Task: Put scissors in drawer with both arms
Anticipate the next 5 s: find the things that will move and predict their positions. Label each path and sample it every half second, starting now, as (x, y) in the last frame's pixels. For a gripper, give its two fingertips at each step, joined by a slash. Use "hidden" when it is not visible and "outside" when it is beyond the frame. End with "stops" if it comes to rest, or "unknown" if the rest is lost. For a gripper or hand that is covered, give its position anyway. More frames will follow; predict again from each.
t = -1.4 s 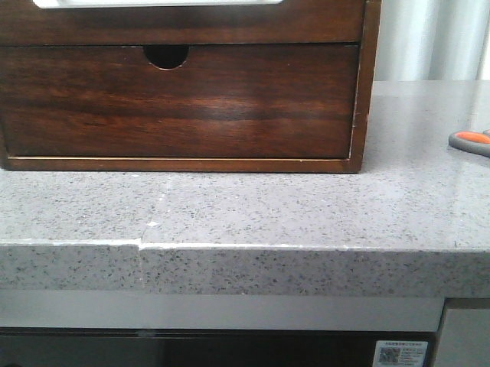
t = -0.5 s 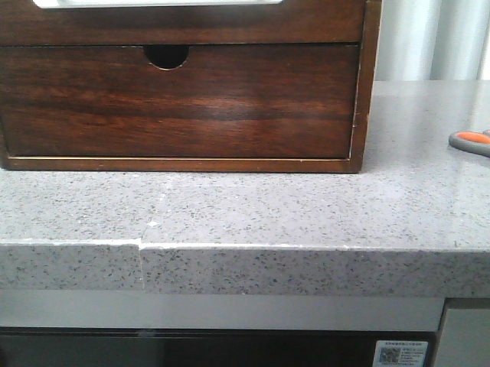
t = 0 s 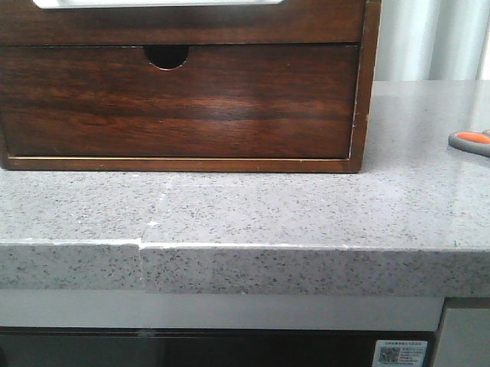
dark wooden drawer with white handle: (181, 21) (181, 21) (181, 21) (181, 21) (181, 21) (181, 21) (181, 21) (181, 21) (181, 21) (183, 23) (191, 29)
left gripper: outside outside outside (54, 9)/(44, 1) (81, 17)/(65, 2) (87, 4)/(83, 0) (87, 5)/(83, 0) (87, 5)/(83, 0) (87, 5)/(83, 0) (66, 6)/(61, 0) (8, 6)/(4, 0)

